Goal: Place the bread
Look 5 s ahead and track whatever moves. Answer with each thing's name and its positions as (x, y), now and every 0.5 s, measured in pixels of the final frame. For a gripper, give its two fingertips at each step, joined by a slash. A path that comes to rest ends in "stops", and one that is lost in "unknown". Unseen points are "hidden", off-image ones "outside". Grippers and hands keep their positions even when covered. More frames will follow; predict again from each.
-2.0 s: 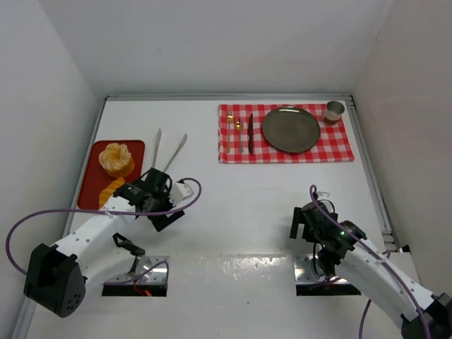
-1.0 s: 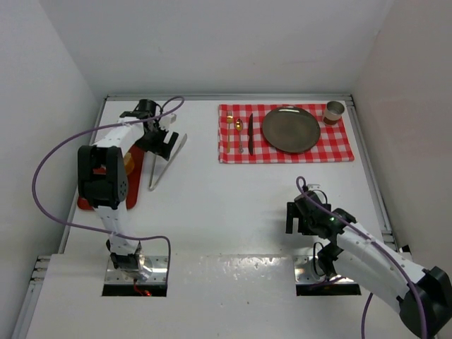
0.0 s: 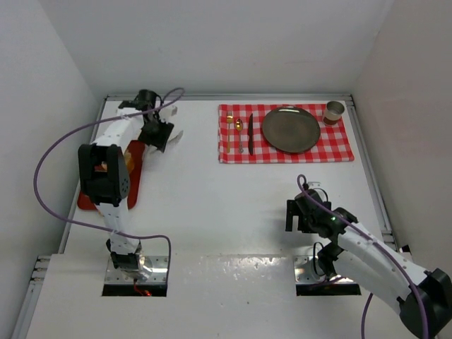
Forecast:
metal tongs: (161, 140) (133, 145) (102, 157) (94, 173) (95, 170) (99, 167) (148, 140) (214, 106) (261, 117) (260, 122) (258, 117)
round bread bun: (117, 160) (117, 160) (117, 160) (117, 160) (116, 157) (115, 155) (172, 131) (245, 99) (287, 114) stops
left gripper: (171, 126)/(157, 124) (138, 124)/(126, 125) (102, 134)/(92, 136) (93, 161)/(83, 158) (95, 163)/(88, 159) (99, 161)/(91, 157) (148, 137)/(142, 132) (213, 106)/(208, 99) (258, 121)/(253, 114) (258, 125)/(253, 117) (258, 120)/(251, 108)

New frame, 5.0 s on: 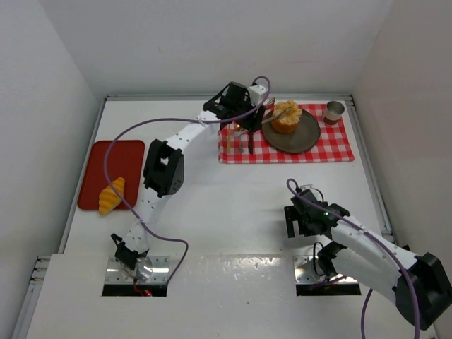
metal tongs: (261, 120) (203, 98) (111, 165) (100, 195) (103, 197) (105, 184) (151, 119) (274, 139) (282, 134) (279, 145) (275, 148)
striped croissant: (112, 195) (112, 195) (112, 195) (112, 195) (112, 195) (119, 178) (176, 104) (297, 138) (306, 126) (301, 137) (299, 136)
left gripper: (262, 123)/(255, 112) (201, 101)/(195, 90) (115, 162)/(107, 154) (100, 193)/(92, 186) (98, 199)/(90, 191) (99, 187)/(94, 181) (150, 123)/(144, 115) (273, 142)/(272, 135) (282, 138)/(280, 131) (285, 146)/(279, 135) (289, 146)/(280, 130)
right gripper: (291, 237)/(328, 230) (290, 236)/(328, 230) (287, 234)/(324, 227) (283, 229)/(319, 222) (283, 229)/(321, 223) (286, 229)/(324, 223) (300, 225)/(340, 223) (304, 227)/(345, 226) stops

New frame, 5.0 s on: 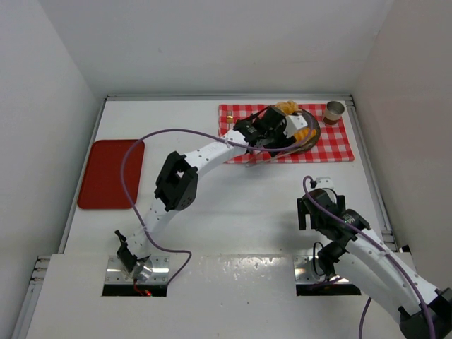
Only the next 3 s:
metal tongs: (275, 148) (275, 148) (276, 148) (275, 149) (257, 129) (187, 153) (178, 155)
left gripper: (290, 146)/(280, 130) (275, 144)/(269, 131) (266, 154)/(260, 146) (266, 151)/(261, 146) (241, 134)/(237, 131) (180, 154)/(175, 153) (172, 147)/(159, 146)

